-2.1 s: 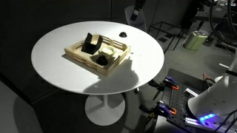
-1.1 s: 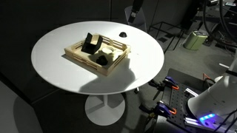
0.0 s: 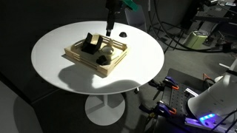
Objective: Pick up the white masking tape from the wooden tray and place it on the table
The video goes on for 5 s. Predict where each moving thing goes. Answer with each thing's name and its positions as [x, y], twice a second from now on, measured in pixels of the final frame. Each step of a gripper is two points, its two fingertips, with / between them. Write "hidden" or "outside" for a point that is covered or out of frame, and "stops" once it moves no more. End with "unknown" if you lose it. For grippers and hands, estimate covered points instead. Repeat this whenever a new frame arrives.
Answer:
white masking tape roll: [108, 51] [108, 51] [108, 51] [108, 51] [108, 51] [108, 51] [107, 50] [107, 48] [106, 43] [105, 34] [111, 25]
gripper: [108, 31]/[108, 37] [109, 37]/[109, 43] [110, 43]/[111, 49] [112, 46]/[114, 53] [111, 47]/[114, 55] [110, 50]/[113, 57] [109, 52]/[111, 57] [110, 53]/[111, 55] [107, 50]/[108, 52] [106, 40]/[107, 43] [111, 30]/[111, 33]

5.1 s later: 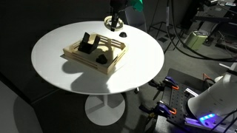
white masking tape roll: [113, 23] [120, 26] [130, 33] [136, 37] [138, 39] [139, 42] [140, 44] stops
gripper: [113, 29]/[113, 31] [118, 30]/[117, 32] [128, 36]/[126, 37] [134, 39]/[132, 40] [137, 41]/[135, 42] [141, 42]/[139, 43] [144, 41]/[138, 42] [140, 34]/[133, 36] [139, 29]/[132, 33] [141, 27]/[134, 30] [141, 23]/[132, 26]

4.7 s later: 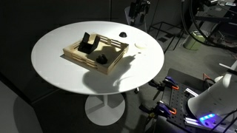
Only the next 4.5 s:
gripper: [141, 23]/[133, 27] [141, 23]/[132, 27] [141, 24]/[130, 26] [143, 23]/[132, 26] [143, 20]/[135, 24] [142, 16]/[135, 21] stops

